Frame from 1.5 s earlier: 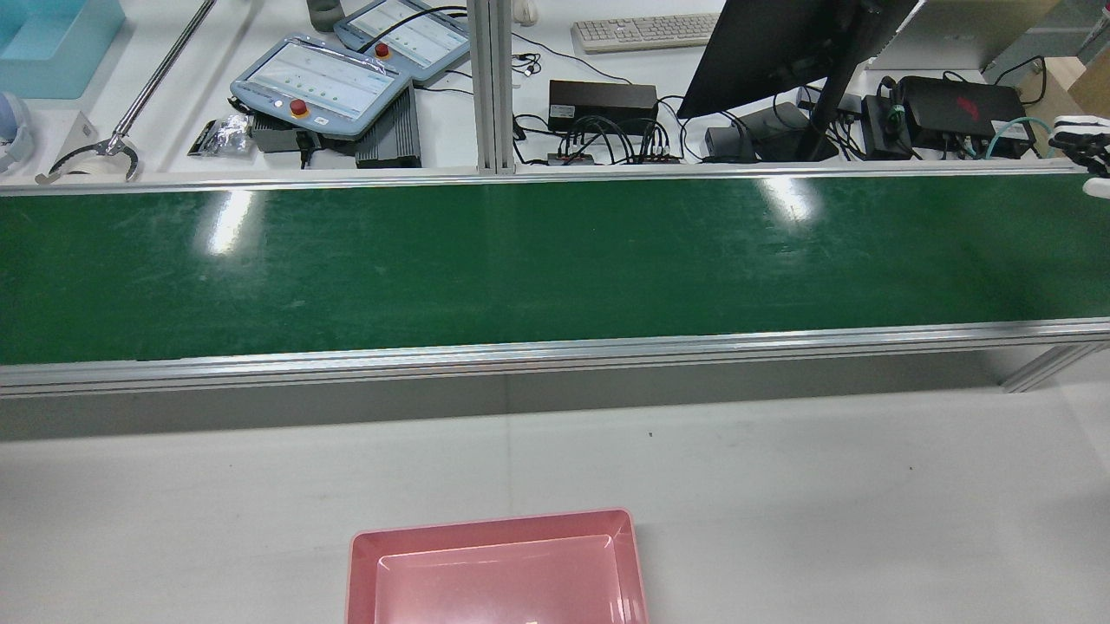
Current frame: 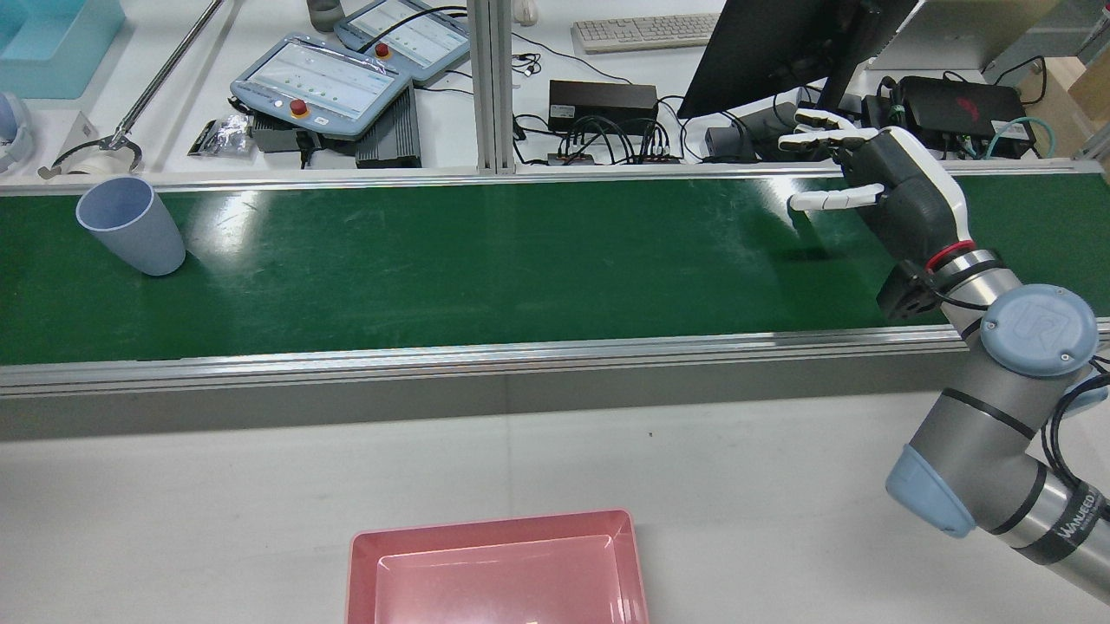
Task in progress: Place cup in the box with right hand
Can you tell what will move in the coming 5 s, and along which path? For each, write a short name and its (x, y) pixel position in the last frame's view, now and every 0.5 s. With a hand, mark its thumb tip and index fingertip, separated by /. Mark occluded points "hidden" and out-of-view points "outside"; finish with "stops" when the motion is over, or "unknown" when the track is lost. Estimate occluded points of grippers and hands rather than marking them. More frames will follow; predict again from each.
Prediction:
blue plastic cup: (134, 225) (218, 223) (302, 220) (380, 218) (465, 216) (547, 213) (628, 211) (710, 208) (780, 207) (828, 193) (849, 173)
right robot hand: (791, 203)/(780, 140) (782, 214)/(770, 143) (773, 224)/(759, 145) (783, 232)/(770, 151) (791, 237)/(778, 155) (792, 237)/(778, 157) (785, 239)/(769, 161) (779, 242)/(760, 165) (777, 240)/(762, 166) (788, 213)/(784, 163) (812, 180)/(800, 145)

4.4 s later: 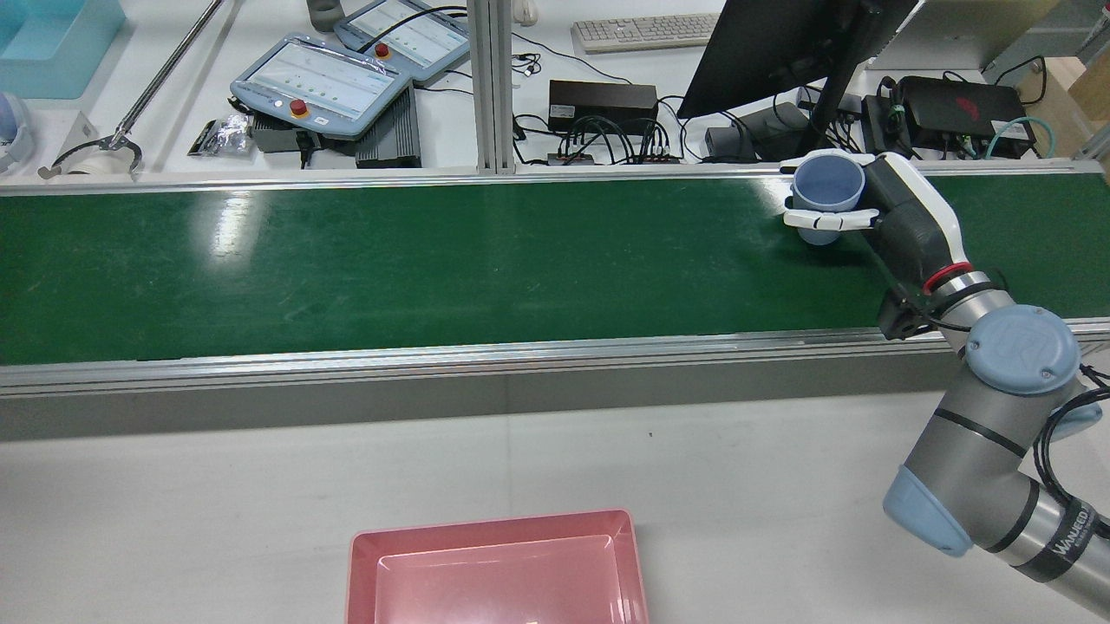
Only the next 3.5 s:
blue plastic cup: (826, 196) (846, 175) (768, 204) (617, 377) (553, 530) (562, 535) (565, 550) (543, 561)
right robot hand: (786, 217)/(782, 165) (809, 184)/(799, 147) (730, 229)/(710, 175) (582, 423)/(556, 354) (517, 589)/(491, 504) (525, 587)/(483, 476) (559, 620)/(493, 449) (577, 578)/(529, 405)

